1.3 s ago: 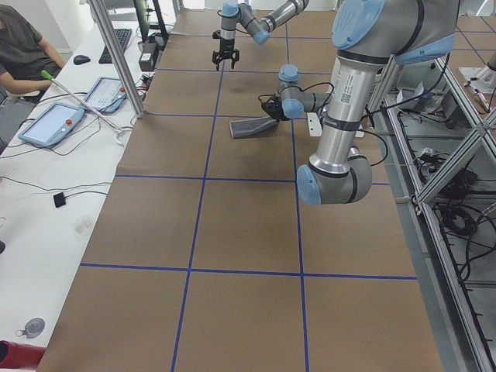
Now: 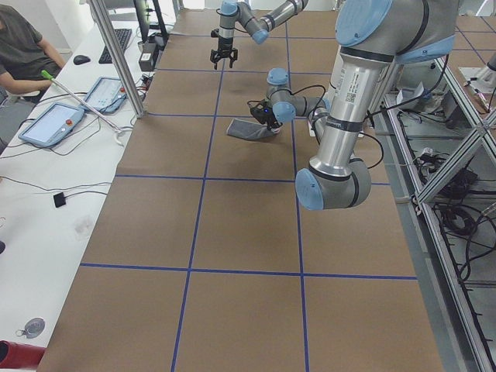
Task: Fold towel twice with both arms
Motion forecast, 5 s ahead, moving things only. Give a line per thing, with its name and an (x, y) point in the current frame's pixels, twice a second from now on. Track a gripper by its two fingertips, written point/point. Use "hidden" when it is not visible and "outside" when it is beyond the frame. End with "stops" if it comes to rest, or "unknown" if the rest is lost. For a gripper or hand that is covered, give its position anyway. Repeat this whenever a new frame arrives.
grey and pink towel: (250, 130) (246, 130) (242, 130) (238, 129) (236, 130) (234, 130) (232, 130) stops
robot's left gripper: (268, 129)/(268, 129) (254, 119)/(254, 119) (239, 121)/(239, 120) (231, 121)/(231, 121) (218, 122)/(215, 119) (214, 119)/(203, 107) (219, 125)/(207, 113) (224, 127)/(213, 116) (216, 129)/(206, 117) (212, 125)/(202, 113) (211, 127)/(201, 115)

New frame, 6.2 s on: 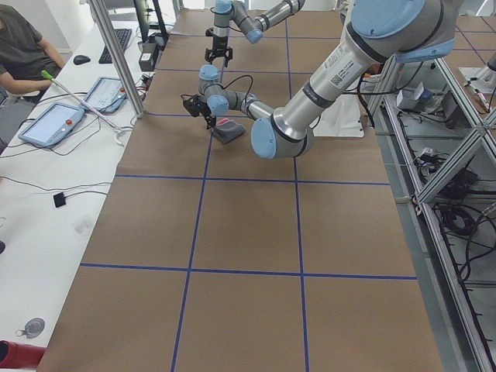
robot's left gripper: (208, 128)/(197, 116) (197, 121)/(188, 107) (194, 146)/(192, 130) (191, 190)/(199, 173) (187, 224)/(198, 204) (190, 239)/(197, 214) (192, 242)/(198, 216) (193, 242)/(198, 216) (189, 237)/(195, 211) (190, 234)/(197, 208) (193, 235)/(200, 209)
robot's right gripper: (211, 69)/(225, 67) (207, 62)/(221, 61) (205, 49)/(216, 46) (215, 34)/(221, 28) (223, 18)/(225, 12) (231, 14)/(233, 8) (232, 13)/(233, 6) (233, 12)/(234, 6) (233, 12)/(234, 7) (238, 11)/(238, 6) (239, 11)/(239, 5)

